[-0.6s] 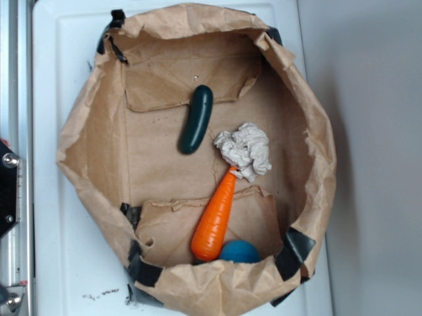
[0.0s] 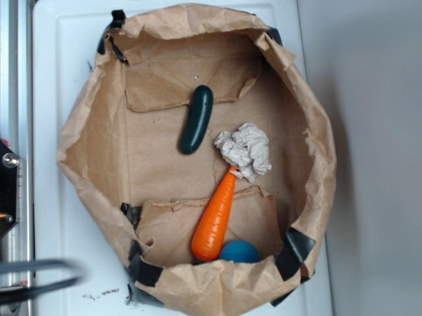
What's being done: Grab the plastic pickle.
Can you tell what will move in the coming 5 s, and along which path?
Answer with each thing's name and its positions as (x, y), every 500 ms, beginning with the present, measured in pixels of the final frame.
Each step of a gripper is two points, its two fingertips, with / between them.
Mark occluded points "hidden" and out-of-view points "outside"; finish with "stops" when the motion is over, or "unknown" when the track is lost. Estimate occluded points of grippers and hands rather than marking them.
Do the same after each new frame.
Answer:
dark green plastic pickle: (196, 119) hidden hidden hidden (196, 119) (198, 119) (200, 120) (197, 119) (198, 122) (199, 130) (196, 134)
crumpled white paper: (245, 151) (245, 151) (245, 151) (245, 151) (245, 151) (255, 146) (272, 138) (271, 136) (272, 140) (274, 147) (272, 144)
black robot gripper: outside outside (179, 124)/(219, 100) (183, 127)/(222, 104) (198, 135)/(233, 113) (217, 140)/(250, 119) (231, 141)/(264, 120) (209, 131)/(244, 111) (206, 129)/(240, 111) (211, 138)/(243, 121) (206, 137)/(237, 120)

